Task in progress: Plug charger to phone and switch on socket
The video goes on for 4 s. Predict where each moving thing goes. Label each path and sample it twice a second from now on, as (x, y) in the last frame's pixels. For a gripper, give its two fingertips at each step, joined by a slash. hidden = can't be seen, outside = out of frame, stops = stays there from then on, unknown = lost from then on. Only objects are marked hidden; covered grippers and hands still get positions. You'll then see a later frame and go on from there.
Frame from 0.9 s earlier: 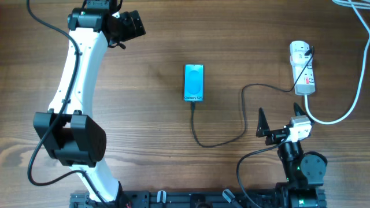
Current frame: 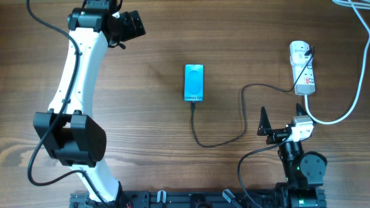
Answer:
robot's left gripper: (112, 38)/(139, 28) (112, 41)/(139, 31) (103, 65)/(133, 61) (100, 89)/(131, 91) (95, 104)/(126, 105) (95, 111)/(126, 110) stops

